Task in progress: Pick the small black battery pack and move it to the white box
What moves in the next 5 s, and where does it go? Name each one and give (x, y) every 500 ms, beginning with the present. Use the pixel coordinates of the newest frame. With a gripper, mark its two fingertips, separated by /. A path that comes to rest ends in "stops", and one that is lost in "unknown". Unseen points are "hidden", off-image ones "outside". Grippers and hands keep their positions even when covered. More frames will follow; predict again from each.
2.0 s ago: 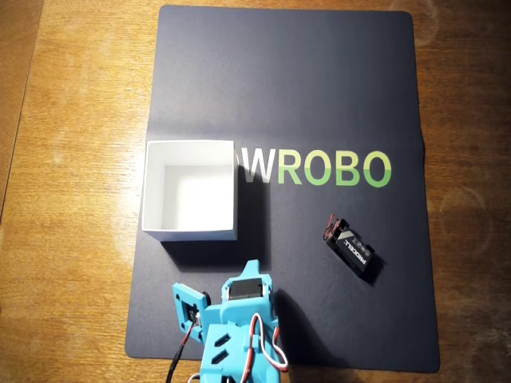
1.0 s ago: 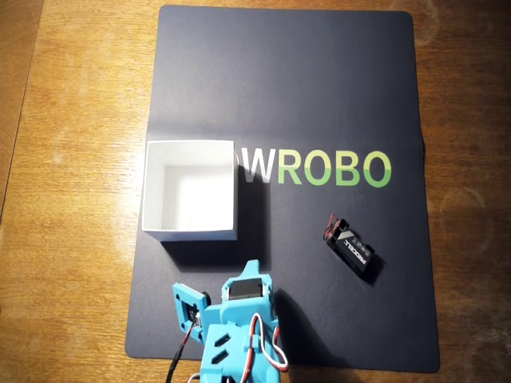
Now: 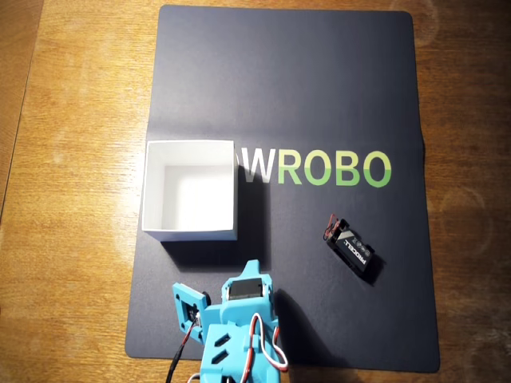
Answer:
light blue robot gripper: (253, 261)/(254, 266) (253, 261)/(254, 266) (253, 261)/(254, 266) (256, 257)/(257, 262) (273, 236)/(272, 242) (322, 205)/(320, 212) (361, 215)/(356, 225) (384, 203)/(366, 235) (373, 219)/(354, 256) (370, 226)/(349, 264) (366, 228)/(346, 266)

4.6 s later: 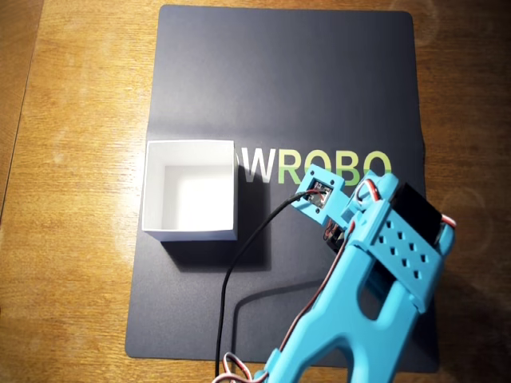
small black battery pack: (350, 247) (350, 247) (350, 247) (350, 247) (350, 247) (348, 250) (346, 254) stops
light blue robot gripper: (370, 226)/(349, 264) (365, 229)/(345, 267) (360, 231)/(342, 268) (358, 231)/(340, 267) (357, 232)/(339, 266) (355, 237)/(340, 266) (352, 244)/(341, 266) (351, 245)/(341, 266) (351, 245)/(341, 266) (351, 248)/(340, 268) (348, 236)/(338, 258)

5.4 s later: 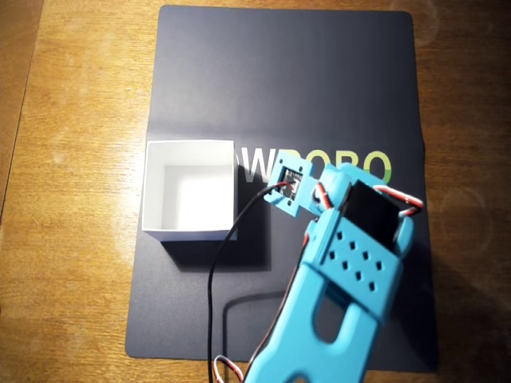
small black battery pack: hidden (294, 136) (196, 133) (193, 158) (189, 168) (196, 174) (198, 178) (197, 173) (197, 172) (196, 173) hidden
light blue robot gripper: (341, 209)/(333, 232) (287, 109)/(290, 144) (175, 139)/(211, 144) (175, 165)/(208, 163) (169, 168)/(200, 181) (183, 156)/(192, 183) (188, 157)/(193, 185) (188, 150)/(193, 180) (188, 148)/(193, 179) (188, 144)/(193, 180) (196, 89)/(200, 140)

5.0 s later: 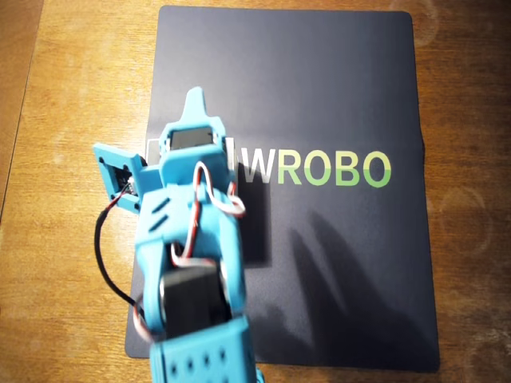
light blue robot gripper: (196, 89)/(200, 140) (239, 179)/(238, 222) (246, 233)/(245, 259) (246, 253)/(247, 264) (247, 260)/(247, 267) stops

